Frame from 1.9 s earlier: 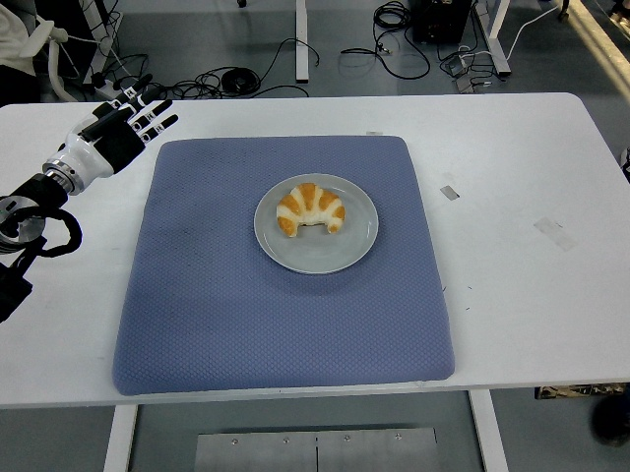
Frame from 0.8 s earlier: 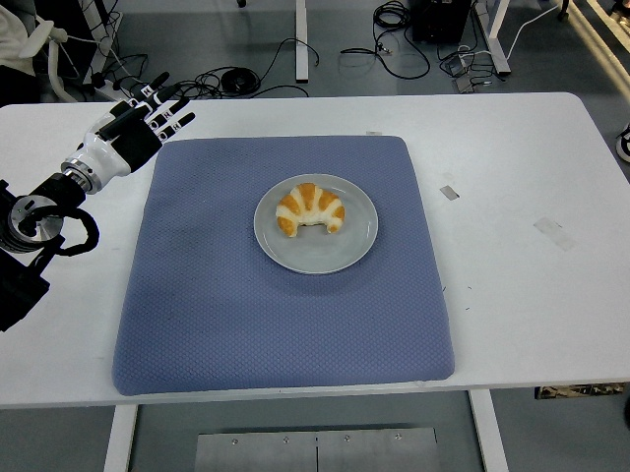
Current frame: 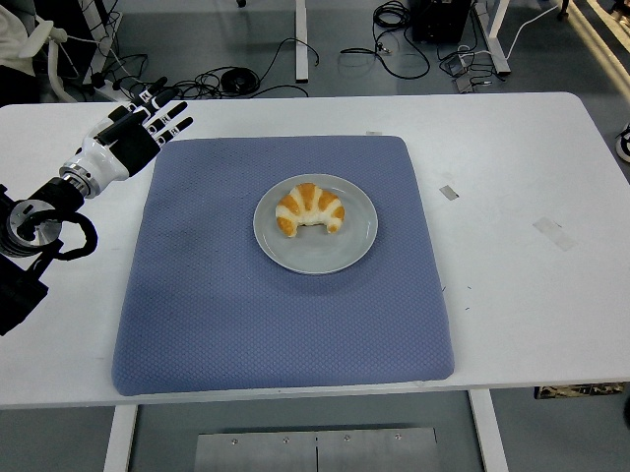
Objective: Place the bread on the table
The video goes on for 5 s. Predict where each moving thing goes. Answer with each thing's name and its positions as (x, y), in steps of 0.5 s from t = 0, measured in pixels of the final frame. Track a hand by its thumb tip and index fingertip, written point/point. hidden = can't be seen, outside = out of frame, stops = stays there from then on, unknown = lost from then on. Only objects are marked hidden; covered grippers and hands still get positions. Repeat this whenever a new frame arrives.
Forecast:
black and white robot hand: (174, 92)/(165, 78) (172, 86)/(163, 70) (172, 91)/(161, 78) (166, 70)/(155, 57) (164, 67)/(150, 52) (154, 56)/(137, 41) (204, 89)/(185, 42) (260, 113)/(257, 43) (300, 152)/(314, 71) (319, 197)/(350, 120) (305, 217)/(339, 146)

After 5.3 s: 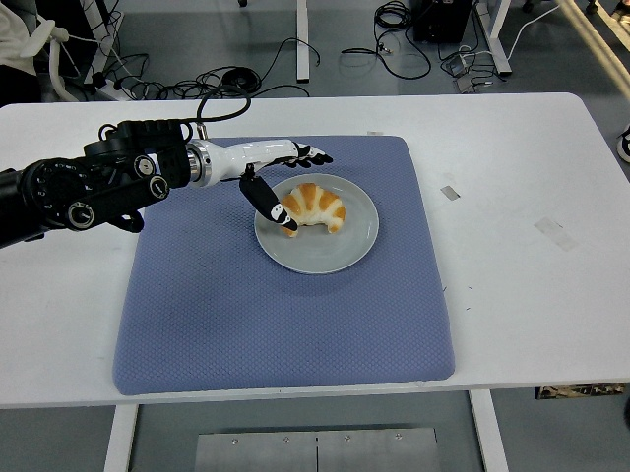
croissant bread: (310, 208) (310, 208) (310, 208) (307, 215) (304, 222) (293, 207) (241, 186) (206, 186) (199, 192) stops
black and white robot hand: (297, 228)/(333, 160) (300, 240)/(337, 174) (297, 241)/(333, 178) (307, 232)/(334, 192) (315, 224)/(334, 201) (306, 207)/(319, 192) (254, 184)/(265, 168) (218, 183)/(228, 168) (211, 189)/(220, 174) (212, 191)/(223, 163) (213, 188)/(223, 136)

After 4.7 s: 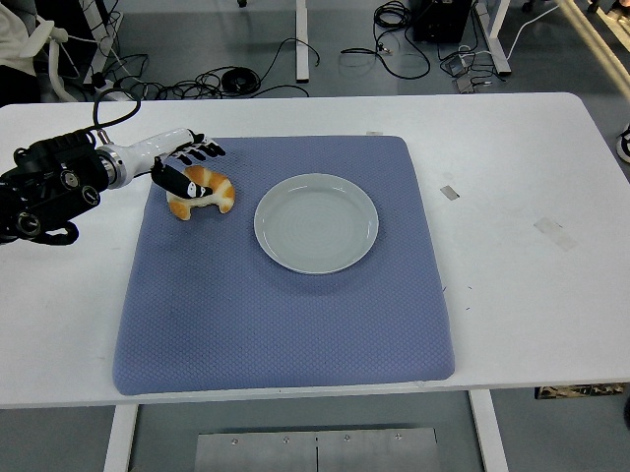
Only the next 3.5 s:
black and white robot hand: (213, 192)/(225, 153) (213, 185)/(222, 124) (214, 163)/(211, 92) (202, 136)/(180, 72) (171, 106)/(130, 59) (185, 114)/(141, 76) (176, 99)/(139, 75) (153, 78)/(120, 61)

